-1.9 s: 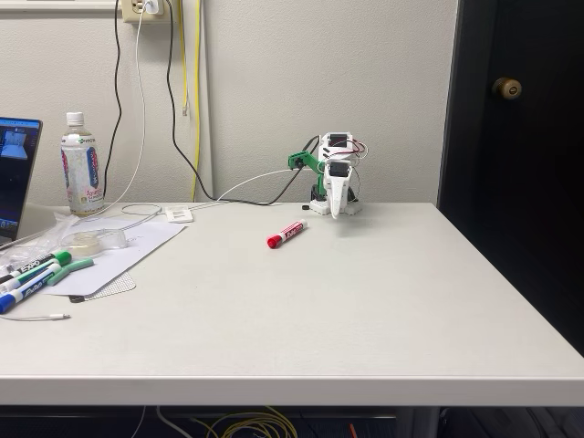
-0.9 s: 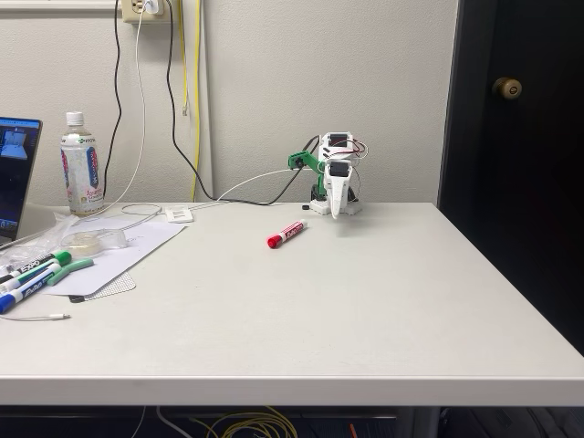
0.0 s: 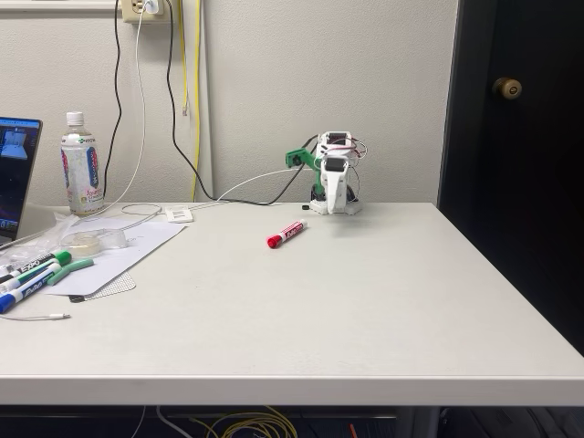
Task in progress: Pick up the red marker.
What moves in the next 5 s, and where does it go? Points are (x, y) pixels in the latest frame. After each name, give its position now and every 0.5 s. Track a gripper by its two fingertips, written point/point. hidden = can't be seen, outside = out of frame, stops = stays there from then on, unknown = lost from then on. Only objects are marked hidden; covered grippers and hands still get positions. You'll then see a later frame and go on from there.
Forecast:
white robot gripper: (330, 212)/(330, 214) (328, 186)/(328, 188) (322, 183)/(324, 185) (307, 184)/(310, 185) (296, 191)/(299, 191) (292, 201)/(296, 201) (294, 204)/(298, 204) (296, 206)/(300, 206) (299, 207)/(303, 207) (300, 200)/(303, 200) (291, 205)/(294, 205)

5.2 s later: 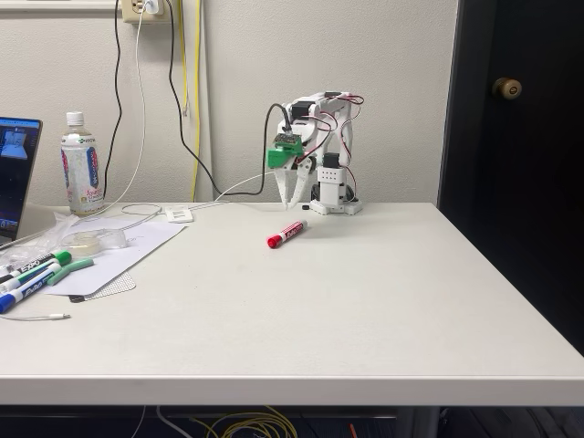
white robot gripper: (287, 209)/(290, 209) (285, 210)/(297, 210) (285, 210)/(305, 212) (288, 211)/(309, 213) (283, 211)/(306, 213) (272, 209)/(296, 212) (259, 208)/(282, 211) (257, 208)/(276, 212) (260, 209)/(275, 214) (259, 210)/(273, 214) (253, 213)/(266, 218)

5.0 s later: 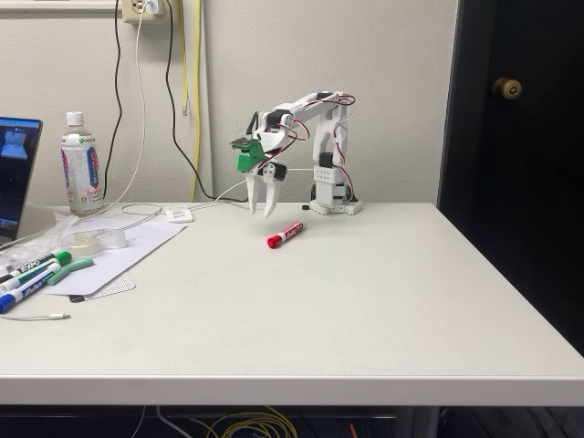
red Expo marker: (287, 234) (287, 234) (287, 234) (287, 234) (287, 234) (287, 234) (288, 234) (289, 234) (290, 235) (291, 233) (295, 224)
white robot gripper: (253, 213)/(266, 218) (266, 217)/(279, 221) (271, 222)/(287, 226) (271, 227)/(286, 231) (271, 231)/(285, 237) (271, 236)/(285, 242) (272, 238)/(284, 243) (272, 239)/(284, 244) (273, 240)/(284, 245) (274, 237)/(285, 243) (280, 220)/(289, 226)

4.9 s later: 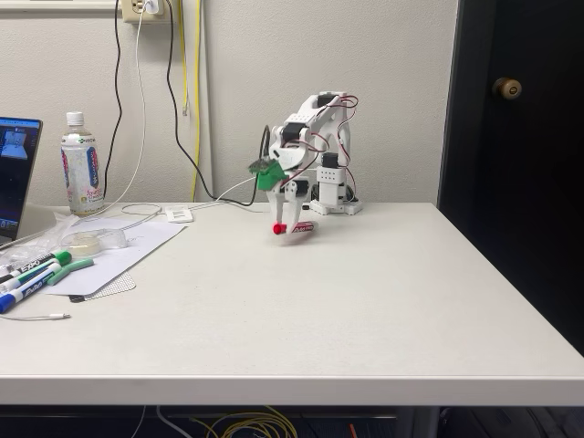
red Expo marker: (295, 227) (260, 240) (167, 295) stops
white robot gripper: (279, 227)/(288, 234) (281, 197)/(289, 203) (285, 179)/(287, 181) (287, 178)/(290, 180) (285, 194)/(287, 196) (275, 214)/(278, 216) (261, 231)/(264, 234) (233, 230)/(243, 230) (201, 238)/(231, 236) (186, 264)/(222, 266) (182, 276)/(211, 283)

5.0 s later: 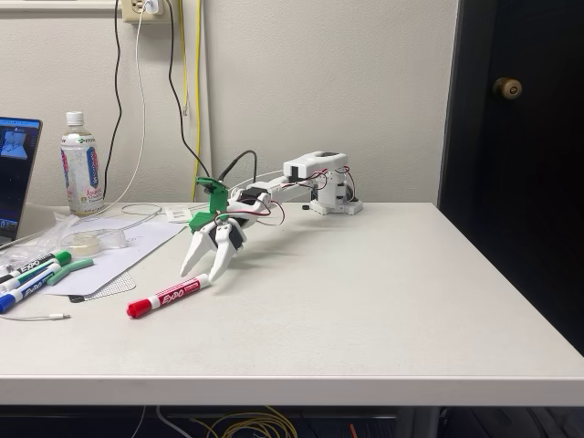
red Expo marker: (169, 296) (169, 296) (168, 295) (167, 294) (166, 294) (169, 288) (180, 278) (203, 259) (231, 234) (258, 213) (288, 201)
white robot gripper: (182, 276)/(211, 283) (182, 284)/(208, 295) (183, 283)/(204, 293) (183, 282)/(193, 290) (183, 282)/(193, 290) (189, 275)/(197, 284) (200, 261)/(208, 270) (219, 238)/(227, 245) (234, 209)/(243, 217) (255, 189)/(265, 196) (284, 177)/(293, 183)

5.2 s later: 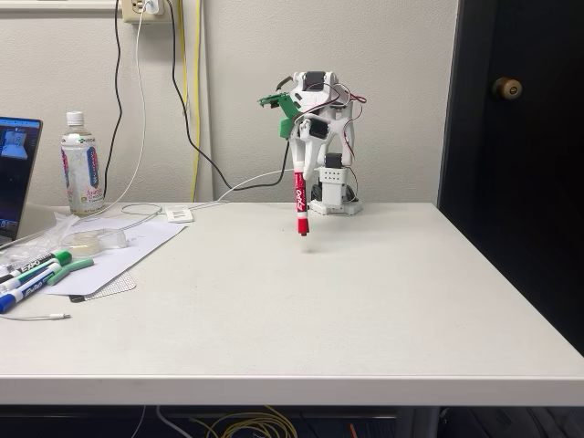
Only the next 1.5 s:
red Expo marker: (301, 198) (291, 185) (297, 170) (318, 155)
white robot gripper: (297, 173)/(306, 180) (289, 161)/(295, 166) (294, 148)/(300, 152) (311, 135)/(316, 136)

